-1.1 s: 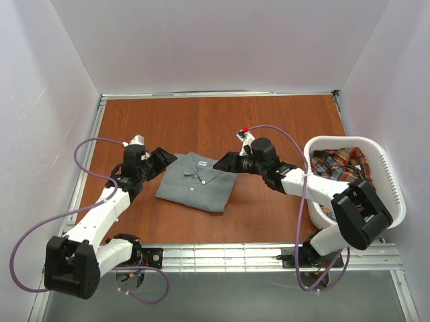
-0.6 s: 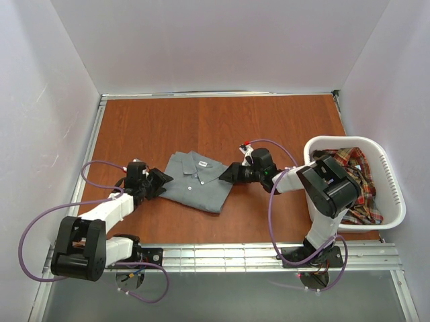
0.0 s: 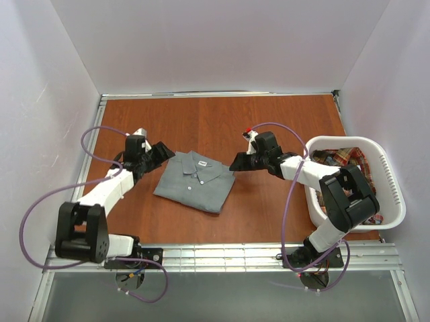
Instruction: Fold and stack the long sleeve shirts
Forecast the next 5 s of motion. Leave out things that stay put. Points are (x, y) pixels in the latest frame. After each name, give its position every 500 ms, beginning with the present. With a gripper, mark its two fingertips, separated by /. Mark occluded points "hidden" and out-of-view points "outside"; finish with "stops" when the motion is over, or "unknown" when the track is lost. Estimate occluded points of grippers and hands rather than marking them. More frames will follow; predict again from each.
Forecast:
robot's left gripper: (160, 164)/(172, 154) (186, 148)/(199, 144) (212, 166)/(226, 172) (225, 175)/(234, 180) (226, 176)/(233, 180) (229, 175)/(229, 175) (227, 171)/(227, 171) (220, 169)/(229, 171) (220, 148)/(237, 147) (180, 167)/(188, 163) (170, 162)/(181, 154)
robot's right gripper: (229, 168)/(235, 168) (233, 178)/(238, 177) (234, 170)/(238, 170) (232, 171)/(233, 171) (232, 171)/(232, 171) (232, 170)/(232, 170) (232, 170)/(232, 170) (230, 170)/(232, 170) (230, 155)/(236, 155) (220, 177)/(221, 177) (223, 175)/(225, 175)

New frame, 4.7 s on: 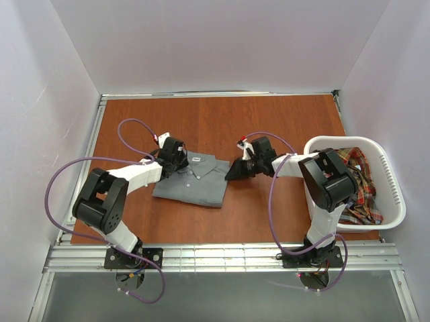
folded grey button-up shirt: (191, 178) (191, 178) (191, 178) (192, 177) (185, 167) (178, 158) (171, 148) (148, 121) (137, 115) stops
robot's left gripper: (175, 167)/(183, 162) (165, 178)/(174, 170) (156, 191)/(162, 183) (166, 195)/(172, 177) (186, 206)/(191, 192) (190, 193)/(190, 193) (171, 167)/(171, 167) (143, 136)/(143, 136) (133, 137)/(136, 121) (114, 141)/(125, 121) (102, 153)/(122, 140)
robot's right gripper: (225, 178)/(226, 178) (210, 193)/(211, 192) (218, 200)/(220, 200) (224, 179)/(237, 175) (233, 175)/(248, 171) (237, 177)/(252, 173) (242, 178)/(258, 173) (251, 167)/(270, 160) (256, 164)/(276, 157) (279, 150)/(306, 147) (321, 156)/(350, 160)

